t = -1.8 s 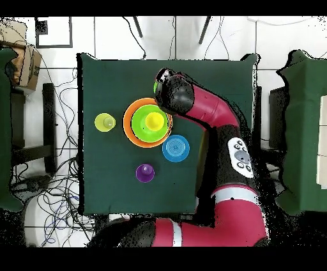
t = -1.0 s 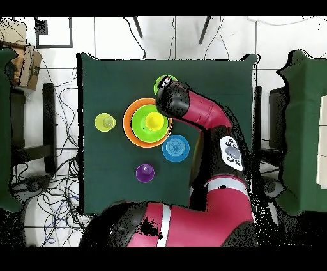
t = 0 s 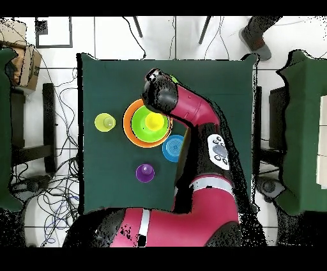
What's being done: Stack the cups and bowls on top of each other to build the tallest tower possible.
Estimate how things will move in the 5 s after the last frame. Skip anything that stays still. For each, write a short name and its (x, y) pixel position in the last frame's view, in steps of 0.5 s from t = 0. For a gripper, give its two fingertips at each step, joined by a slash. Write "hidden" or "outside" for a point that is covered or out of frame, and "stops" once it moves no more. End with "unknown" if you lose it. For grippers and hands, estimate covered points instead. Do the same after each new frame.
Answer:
small green bowl: (168, 87) hidden (168, 86) (168, 86) (169, 86) (172, 83) (174, 81) (176, 81) (177, 85) (180, 88) (186, 87)
gripper: (159, 73)/(167, 80) (161, 68)/(168, 75) (158, 67)/(165, 74) (152, 74)/(160, 81) (155, 78)/(162, 85) (163, 74)/(164, 75) (166, 73)/(166, 73) (168, 72)/(169, 73) (170, 77)/(170, 77) (173, 80)/(173, 80) (177, 79)/(177, 79)

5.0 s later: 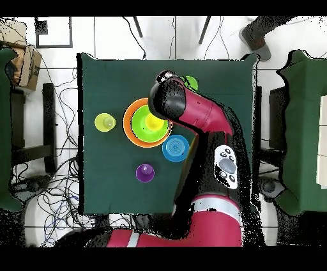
small green bowl: (186, 87) (186, 85) (177, 86) (173, 93) (177, 111) (167, 122) (162, 125) (166, 126) (167, 127) hidden hidden
gripper: (177, 79)/(177, 79) (175, 76)/(176, 77) (165, 77)/(165, 78) (162, 85)/(163, 86) (166, 104)/(167, 104) (155, 114)/(155, 114) (148, 118)/(149, 118) (156, 118)/(156, 119) (158, 120)/(158, 121) (153, 120)/(153, 120) (151, 123)/(152, 123)

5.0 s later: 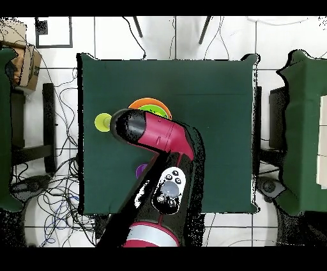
small green bowl: hidden (163, 139) (163, 140) (162, 128) (167, 98) (160, 80) (154, 77) (167, 84) (187, 85) (178, 82) (170, 81)
gripper: (151, 122)/(152, 123) (155, 126)/(156, 126) (155, 127)/(155, 127) (155, 114)/(155, 114) (155, 86)/(155, 86) (145, 65)/(145, 65) (144, 65)/(145, 66) (159, 72)/(160, 72) (178, 72)/(178, 72) (172, 68)/(172, 68) (158, 67)/(159, 68)

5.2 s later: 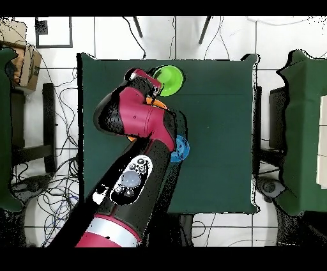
small green bowl: (168, 81) (169, 85) (168, 87) (164, 89) (162, 93) (159, 99) (159, 104) (154, 103) (150, 102) stops
gripper: (158, 68)/(159, 69) (160, 74)/(160, 74) (157, 75)/(157, 75) (154, 75)/(154, 75) (151, 82)/(152, 82) (149, 89)/(149, 90) (150, 92)/(150, 92) (147, 90)/(156, 96) (148, 92)/(157, 99) (148, 93)/(157, 100) (161, 87)/(170, 95)

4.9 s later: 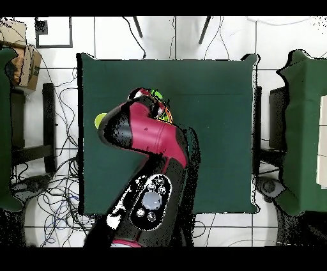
gripper: (156, 88)/(165, 96) (188, 69)/(198, 79) (188, 54)/(200, 61) (165, 38)/(179, 43) (153, 33)/(168, 36) (153, 36)/(167, 39) (165, 43)/(178, 47) (183, 48)/(197, 52) (203, 52)/(216, 56) (207, 57)/(219, 62) (184, 61)/(197, 65)

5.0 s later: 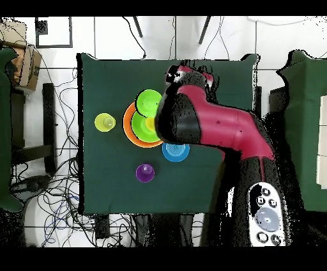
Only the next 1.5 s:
gripper: (184, 61)/(197, 65) (170, 63)/(183, 68) (180, 66)/(192, 71) (183, 74)/(194, 79)

